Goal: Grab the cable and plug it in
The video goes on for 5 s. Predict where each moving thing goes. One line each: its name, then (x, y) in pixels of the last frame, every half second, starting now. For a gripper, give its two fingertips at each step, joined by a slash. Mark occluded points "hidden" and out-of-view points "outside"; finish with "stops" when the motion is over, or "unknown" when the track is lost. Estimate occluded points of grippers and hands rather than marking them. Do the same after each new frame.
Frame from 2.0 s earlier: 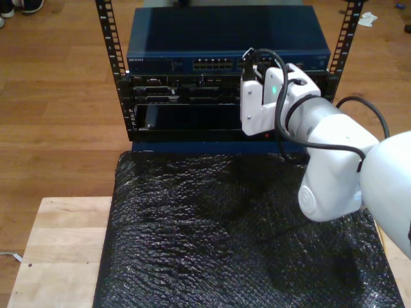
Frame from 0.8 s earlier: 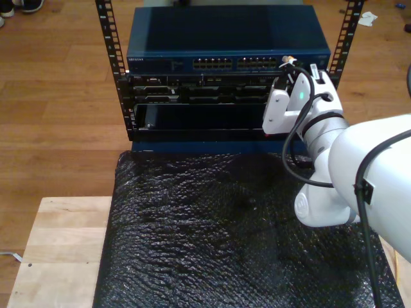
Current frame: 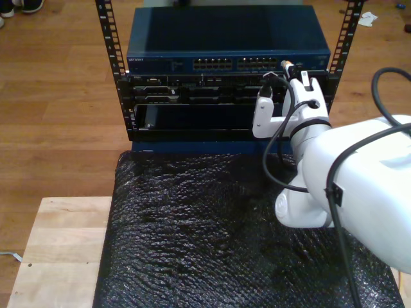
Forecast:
yellow ethernet cable: (345, 166) (343, 164) (341, 164) (339, 163) stops
robot's right gripper: (293, 74)/(294, 70) (291, 73)/(292, 69) (286, 75)/(286, 72) (284, 71)/(285, 68) (282, 73)/(283, 70) (279, 80)/(279, 77) (277, 79)/(278, 75) (278, 74)/(278, 71) (278, 77)/(278, 73) (279, 76)/(280, 73) (279, 74)/(279, 70)

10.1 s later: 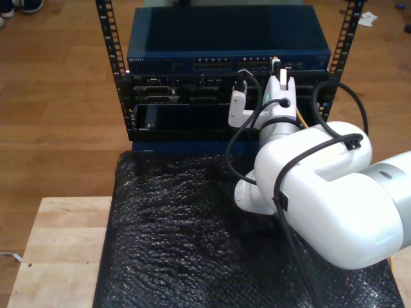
robot's right gripper: (281, 68)/(282, 64) (281, 63)/(282, 60) (272, 65)/(273, 56) (280, 79)/(283, 61) (308, 92)/(314, 60) (374, 108)/(376, 67) outside outside outside outside outside

